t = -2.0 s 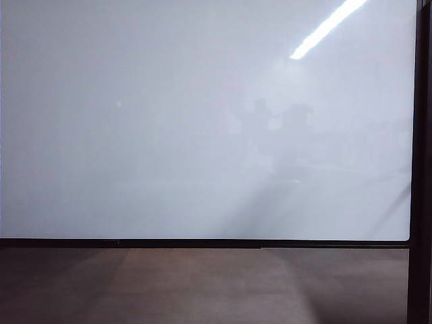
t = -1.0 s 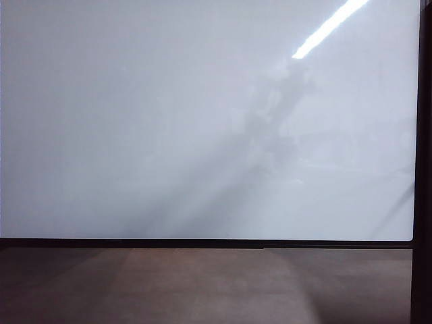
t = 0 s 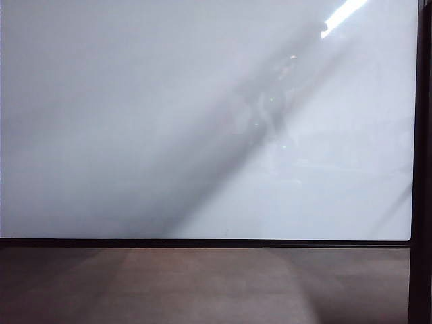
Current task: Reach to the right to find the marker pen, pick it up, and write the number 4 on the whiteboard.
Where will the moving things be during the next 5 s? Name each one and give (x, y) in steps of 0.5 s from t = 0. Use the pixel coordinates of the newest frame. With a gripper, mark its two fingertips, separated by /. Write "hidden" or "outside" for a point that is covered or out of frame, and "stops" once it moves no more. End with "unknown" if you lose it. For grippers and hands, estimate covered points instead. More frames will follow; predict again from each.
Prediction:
left gripper: outside outside outside outside outside outside (250, 31)/(251, 27) (248, 37)/(250, 32) stops

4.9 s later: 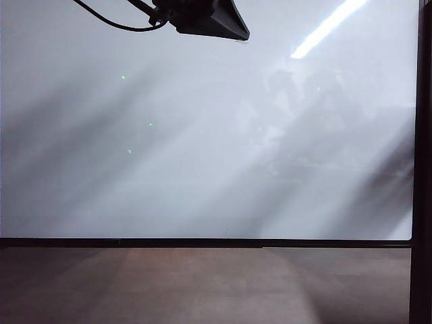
marker pen: hidden hidden hidden hidden hidden hidden (305, 3) (298, 34) (291, 62) (293, 65) (299, 66)
left gripper: (247, 39)/(249, 34) (246, 43)/(248, 38) (246, 45)/(248, 40) (238, 14)/(240, 9) outside outside outside outside outside (190, 24)/(192, 20) (191, 23)/(193, 18)
right gripper: outside outside outside outside outside outside outside outside (285, 63)/(297, 63) (287, 66)/(298, 67) (293, 67)/(304, 67)

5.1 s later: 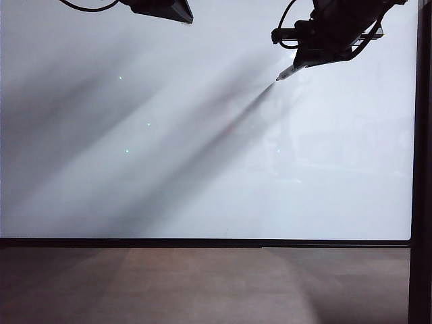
marker pen: (300, 66) (300, 73) (300, 78) (301, 81) (304, 98) (302, 103) (312, 104) (325, 101) (334, 90) (334, 51) (330, 61)
left gripper: (191, 22)/(193, 18) (191, 26)/(193, 22) (190, 30)/(192, 26) (190, 31)/(192, 27) (189, 31)/(191, 27) (190, 32)/(192, 28) (190, 32)/(192, 28) (190, 34)/(192, 30) (189, 36)/(191, 32) stops
right gripper: (294, 67)/(305, 67) (294, 75)/(305, 74) (295, 80)/(306, 78) (296, 83)/(307, 82) (299, 100)/(310, 99) (298, 104)/(309, 103) (308, 105)/(318, 104) (320, 102)/(331, 101) (329, 90)/(341, 89) (330, 50)/(342, 50) (327, 60)/(338, 60)

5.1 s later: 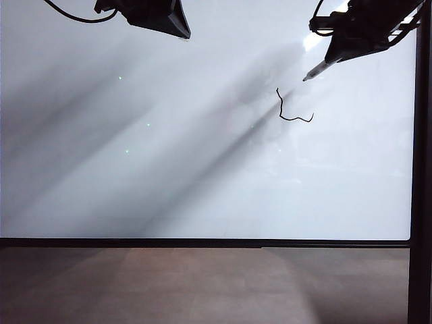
marker pen: (329, 63) (328, 65) (326, 69) (324, 74) (324, 81) (321, 102) (321, 119) (325, 112) hidden hidden (424, 78)
left gripper: (188, 38)/(190, 34) (188, 38)/(190, 34) (188, 38)/(190, 34) (188, 38)/(190, 34) (188, 38)/(190, 34) (188, 38)/(190, 34) (188, 38)/(190, 34) (188, 38)/(190, 34) outside outside (26, 159)/(28, 149)
right gripper: (326, 62)/(337, 62) (324, 65)/(335, 65) (321, 69)/(333, 69) (320, 75)/(331, 74) (319, 82)/(330, 81) (317, 102)/(328, 101) (317, 120)/(328, 119) (319, 114)/(331, 113) outside outside outside

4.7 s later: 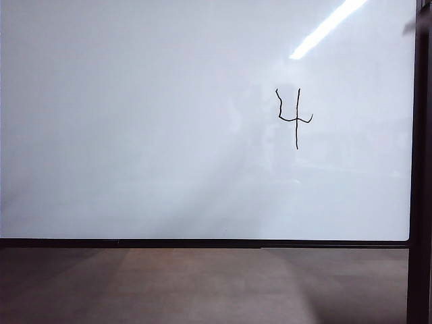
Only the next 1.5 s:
marker pen: (424, 22) (424, 118) (422, 153) (422, 162)

